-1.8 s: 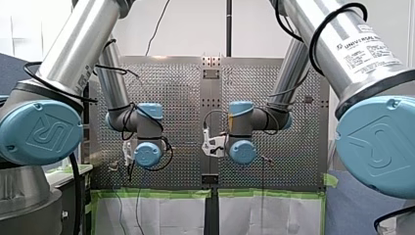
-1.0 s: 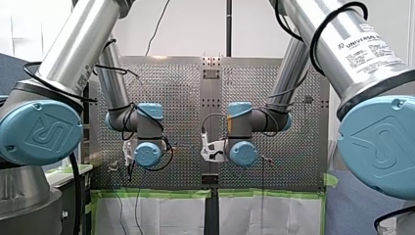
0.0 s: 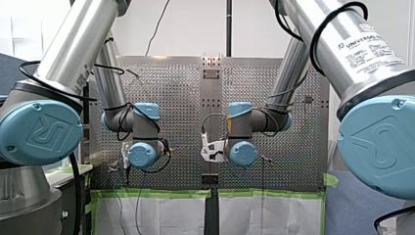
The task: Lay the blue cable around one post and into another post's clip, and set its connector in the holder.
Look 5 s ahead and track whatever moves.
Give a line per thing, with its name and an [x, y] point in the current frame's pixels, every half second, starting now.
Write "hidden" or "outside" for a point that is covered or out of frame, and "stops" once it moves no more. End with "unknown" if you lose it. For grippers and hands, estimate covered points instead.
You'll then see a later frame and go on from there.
blue cable: [141, 179] [140, 174] [139, 169] [139, 164] [134, 153] [129, 142] [122, 132] [119, 127] [118, 124] [118, 126] [118, 129]
robot's left gripper: [164, 146] [162, 144] [161, 129] [154, 110] [147, 100] [142, 82] [128, 62] [119, 56] [117, 52] [111, 60] [115, 69]
robot's right gripper: [224, 146] [223, 138] [222, 116] [217, 91] [211, 80] [204, 69] [195, 72] [190, 61] [189, 50] [188, 53] [190, 53]

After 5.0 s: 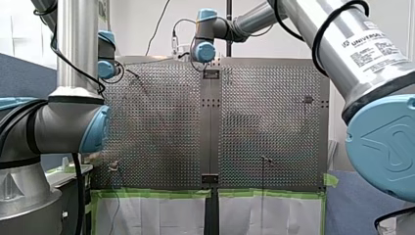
blue cable: [118, 129] [119, 131] [120, 133] [122, 135] [124, 136] [127, 137] [132, 135] [136, 132] [142, 129] [147, 127] [154, 126]
robot's left gripper: [115, 69] [117, 75] [119, 81] [118, 81] [120, 82] [120, 84] [122, 89] [124, 89] stops
robot's right gripper: [190, 53] [192, 59] [193, 67] [197, 81] [202, 91] [212, 101] [227, 111] [242, 119] [263, 128] [279, 136] [292, 147]

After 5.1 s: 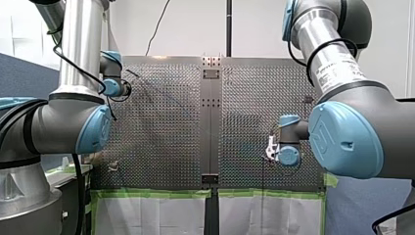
blue cable: [156, 126] [163, 130] [166, 133] [165, 134] [165, 135] [164, 135] [163, 135] stops
robot's left gripper: [126, 90] [128, 90] [128, 90] [129, 90] [133, 92] [133, 95] [126, 98] [119, 85] [115, 55] [125, 46] [122, 42]
robot's right gripper: [294, 152] [303, 178] [313, 190] [314, 195] [305, 182] [298, 176] [294, 174] stops

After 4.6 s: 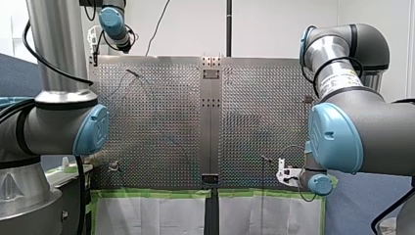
robot's left gripper: [126, 47] [123, 43] [124, 53] [121, 57] [119, 59] [118, 59] [117, 59] [117, 59] [122, 60] [139, 84] [153, 109]

